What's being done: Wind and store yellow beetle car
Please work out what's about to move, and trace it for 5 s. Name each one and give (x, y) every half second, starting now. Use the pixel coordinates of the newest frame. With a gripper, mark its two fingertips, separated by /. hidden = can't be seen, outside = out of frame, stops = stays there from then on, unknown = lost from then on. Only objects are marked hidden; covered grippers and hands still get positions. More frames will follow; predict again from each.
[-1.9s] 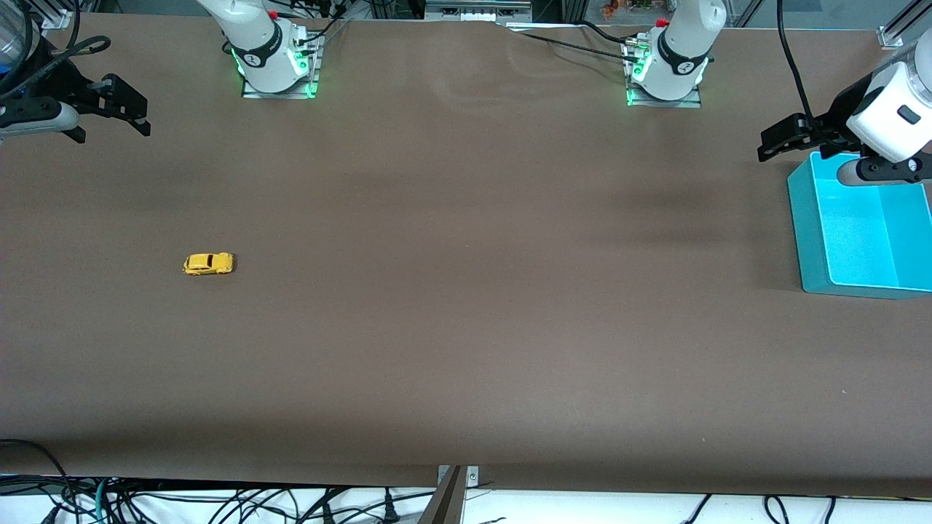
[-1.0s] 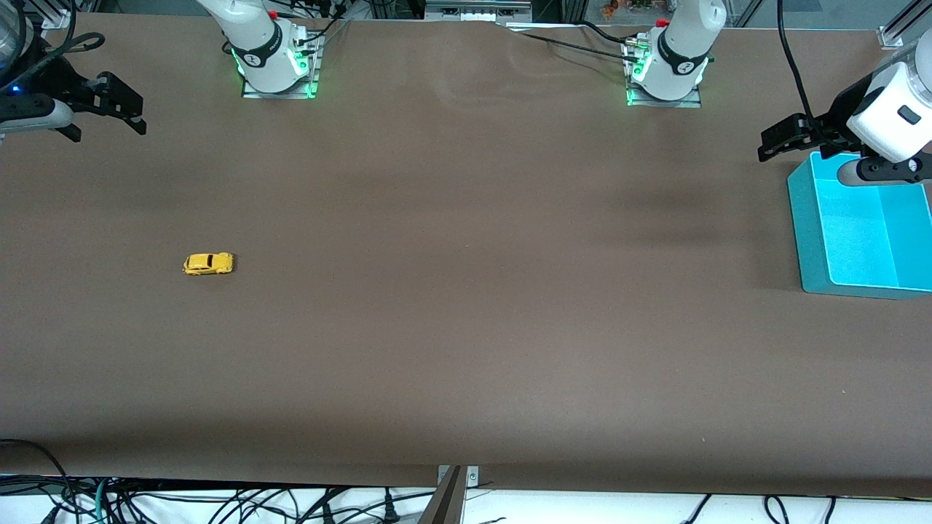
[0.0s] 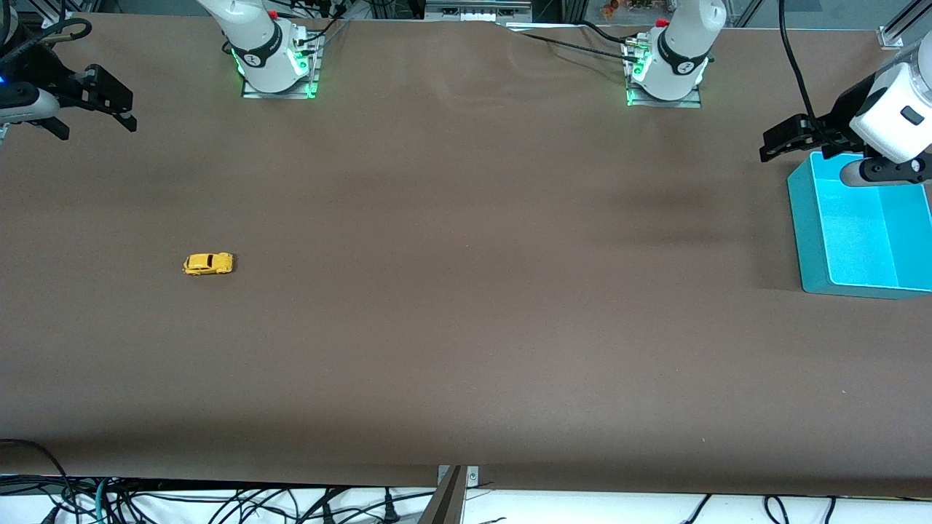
robot's right gripper: (69, 135)/(131, 127) (68, 135)/(131, 126) (68, 134)/(130, 126) (69, 137)/(130, 129) (83, 153)/(142, 140) (108, 186)/(158, 158) (150, 226)/(181, 187) (164, 258)/(180, 218) (181, 273)/(192, 236) (191, 277)/(200, 241) (195, 277)/(203, 244)

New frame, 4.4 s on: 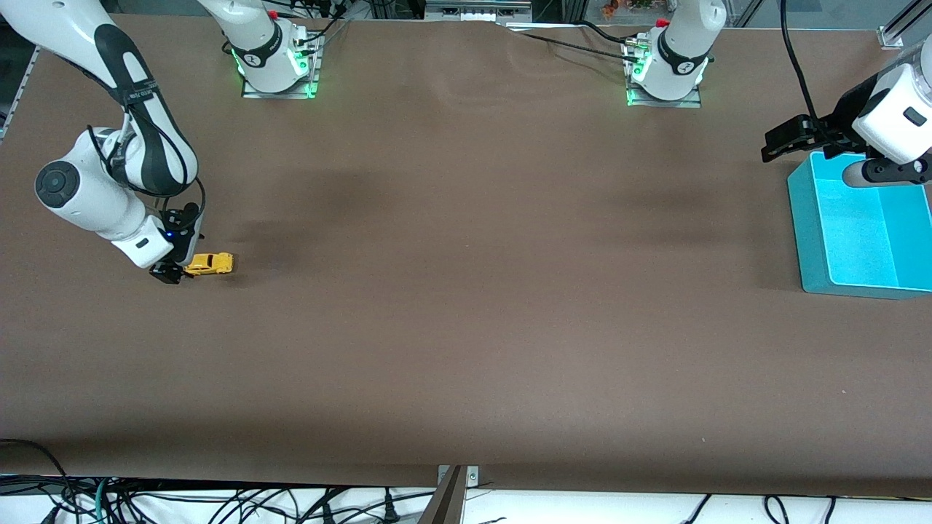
yellow beetle toy car: (208, 263) (208, 263) (208, 263) (208, 263) (202, 262) (185, 259) (161, 254) (146, 249) (149, 249) (205, 247) (351, 243)
robot's right gripper: (190, 276)/(199, 240) (195, 277)/(203, 244) (199, 272)/(204, 251) (199, 270)/(203, 254) (194, 270)/(198, 254) (172, 267)/(176, 251) (149, 261)/(153, 246) (134, 256)/(138, 241) (137, 257)/(144, 235) (123, 277)/(132, 238) (99, 267)/(121, 227)

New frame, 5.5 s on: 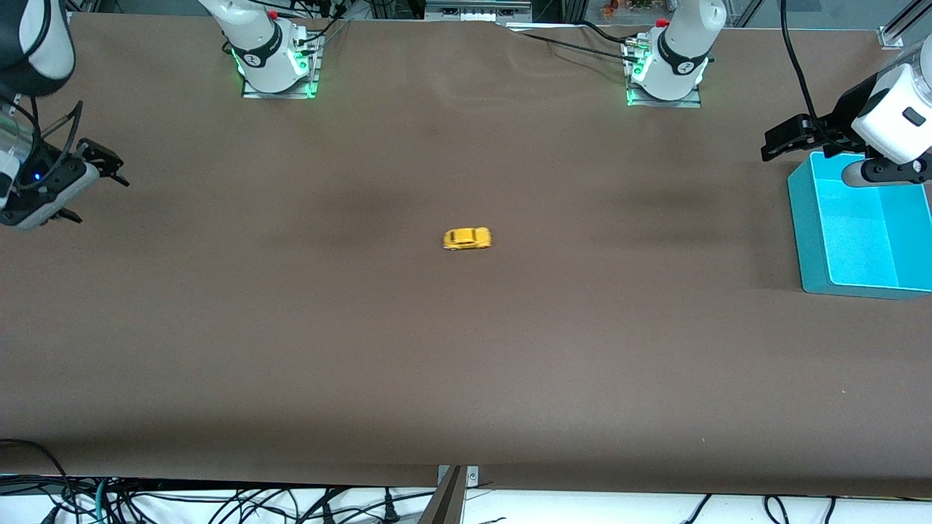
yellow beetle toy car: (467, 239) (517, 235) (559, 231) (559, 231) (559, 231) (559, 231) (559, 231) (560, 232) (581, 234) (652, 238) (746, 242)
robot's left gripper: (765, 154)/(821, 152) (738, 151)/(793, 159) (713, 151)/(751, 190) (624, 177)/(644, 218) (591, 196)/(600, 233) (569, 204)/(574, 239) (564, 211)/(568, 246) (555, 222)/(557, 239) (569, 225)/(571, 242) (640, 219)/(647, 239) (735, 228)/(751, 246)
robot's right gripper: (79, 214)/(124, 181) (74, 162)/(135, 149) (77, 144)/(139, 135) (79, 145)/(140, 136) (94, 146)/(154, 140) (102, 158)/(161, 151) stops

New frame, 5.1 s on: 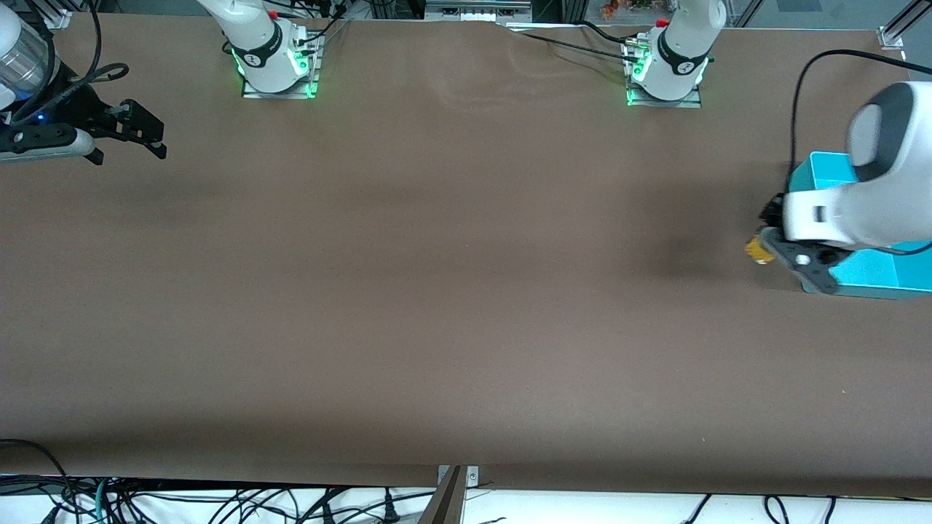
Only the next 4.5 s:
yellow beetle toy car: (767, 243) (864, 217) (872, 216) (859, 224) (844, 233) stops
robot's left gripper: (760, 229)/(778, 246) (852, 215)/(872, 225) (864, 214)/(882, 220) (839, 230)/(855, 236) (835, 232)/(855, 239) (857, 229)/(893, 242) (896, 217)/outside (846, 214)/(893, 241) (780, 193)/(833, 214) (751, 189)/(806, 195)

